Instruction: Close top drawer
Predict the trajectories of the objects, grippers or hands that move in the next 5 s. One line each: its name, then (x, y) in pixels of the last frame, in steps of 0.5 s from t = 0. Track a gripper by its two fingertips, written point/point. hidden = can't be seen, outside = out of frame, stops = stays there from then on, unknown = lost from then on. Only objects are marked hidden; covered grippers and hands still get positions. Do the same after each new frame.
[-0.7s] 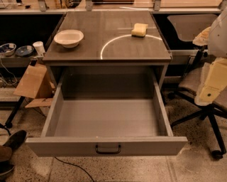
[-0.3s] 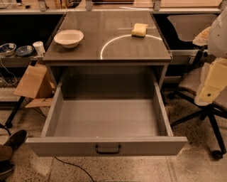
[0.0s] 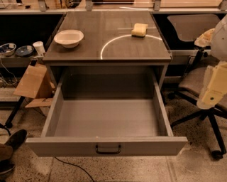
gray drawer with black handle: (107, 110) (107, 110) (107, 110) (107, 110) (107, 110) (107, 110) (107, 110) (107, 109) (107, 106) (107, 101) (107, 94)
robot gripper: (195, 43)/(201, 107) (191, 81)/(192, 120) (179, 123)/(178, 133) (166, 146)/(166, 153) (156, 159)/(156, 165) (149, 163)/(149, 169) (146, 161)/(147, 166) (147, 154)/(147, 159) (146, 146)/(146, 162) (147, 132)/(144, 170) (134, 115)/(134, 161)

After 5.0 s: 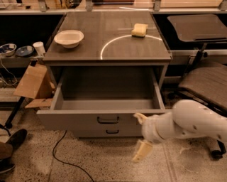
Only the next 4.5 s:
gray drawer with black handle: (107, 94) (107, 90) (107, 89) (107, 90) (107, 90) (107, 86) (107, 84) (107, 83) (107, 81) (107, 80)
robot gripper: (134, 115)/(134, 161) (125, 108)/(123, 152) (122, 110)/(120, 140) (125, 116)/(123, 126) (124, 116)/(124, 120) (123, 111)/(123, 114) (121, 107)/(120, 111) (119, 105)/(118, 108) (117, 102)/(116, 106) (117, 98)/(114, 113)

